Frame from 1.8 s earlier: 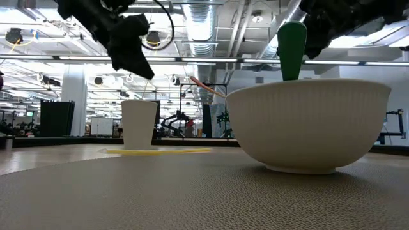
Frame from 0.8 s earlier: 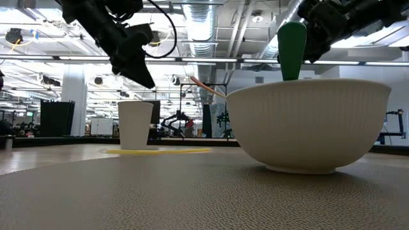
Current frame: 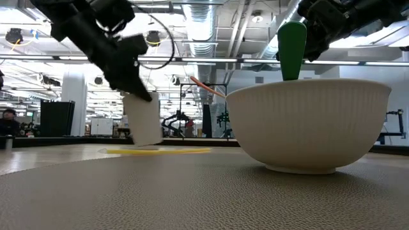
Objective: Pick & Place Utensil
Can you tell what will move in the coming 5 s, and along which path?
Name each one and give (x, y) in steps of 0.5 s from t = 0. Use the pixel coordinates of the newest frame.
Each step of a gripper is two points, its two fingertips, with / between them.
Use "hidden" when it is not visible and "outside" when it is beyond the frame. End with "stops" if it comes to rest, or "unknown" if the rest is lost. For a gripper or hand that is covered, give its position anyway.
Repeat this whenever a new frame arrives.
white ribbed cup: (144, 119) (162, 74) (162, 112) (166, 113) (177, 115) stops
robot's left gripper: (150, 100)/(150, 100) (163, 47)/(163, 46) (166, 82)/(166, 81) (170, 84)/(170, 82) (179, 70)/(176, 62) (175, 16)/(171, 3) (141, 45)/(139, 34) (120, 106)/(120, 100) (127, 101)/(128, 95) (122, 143)/(124, 140) (128, 150)/(129, 149)
robot's right gripper: (276, 54)/(276, 57) (276, 54)/(276, 57) (276, 54)/(276, 56) (276, 54)/(276, 56) (276, 54)/(276, 56) (276, 54)/(276, 56) (277, 52)/(276, 55) (277, 52)/(276, 55) (280, 46)/(278, 51) stops

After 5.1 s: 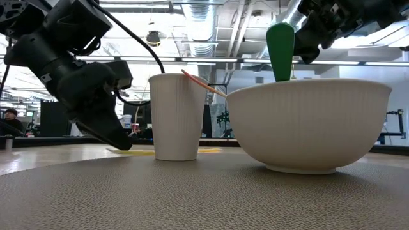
yellow wrapped straw: (166, 151) (165, 151) (167, 150) (178, 126) (175, 53) (183, 39) (190, 25) (193, 20) (194, 21) (197, 23) (202, 27)
robot's left gripper: (129, 149)/(130, 147) (130, 148)/(131, 146) (124, 155)/(125, 153) (134, 133)/(134, 133) (146, 56)/(146, 56) (151, 37)/(151, 37) (154, 40)/(154, 40) (155, 41)/(155, 41) (156, 43)/(156, 43) stops
robot's right gripper: (280, 46)/(278, 51) (280, 46)/(278, 51) (280, 46)/(278, 51) (280, 46)/(278, 51) (273, 41)/(271, 46) (228, 20)/(228, 25) outside/(223, 3) outside outside (224, 2)/(224, 2) outside

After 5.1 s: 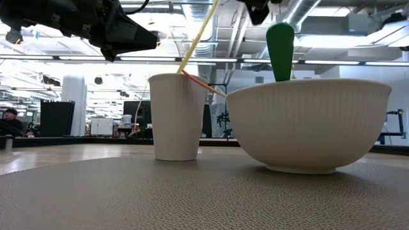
yellow wrapped straw: (203, 28) (210, 44) (207, 63) (206, 72) stops
robot's left gripper: (156, 44)/(156, 40) (156, 44)/(157, 39) (156, 43)/(157, 38) (156, 43)/(157, 38) (152, 23)/(153, 16) outside (109, 14)/(106, 7) (117, 20)/(116, 16) (119, 38)/(119, 36) (119, 45)/(119, 45) (112, 31)/(112, 31)
robot's right gripper: outside (225, 8)/(225, 9) (214, 24)/(213, 28) outside outside outside outside outside outside/(344, 3) (345, 18)/(334, 25) (340, 31)/(330, 37)

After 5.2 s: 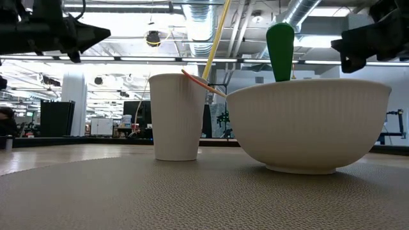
robot's left gripper: (109, 33)/(109, 32) (111, 40)/(111, 40) (111, 40)/(111, 40) (111, 39)/(111, 39) (111, 39)/(111, 39) (111, 39)/(111, 39) (111, 39)/(111, 39) (111, 39)/(111, 39) (114, 46)/(114, 45) (118, 58)/(118, 58) (119, 57)/(119, 57)
robot's right gripper: (341, 35)/(331, 42) (333, 43)/(325, 49) stops

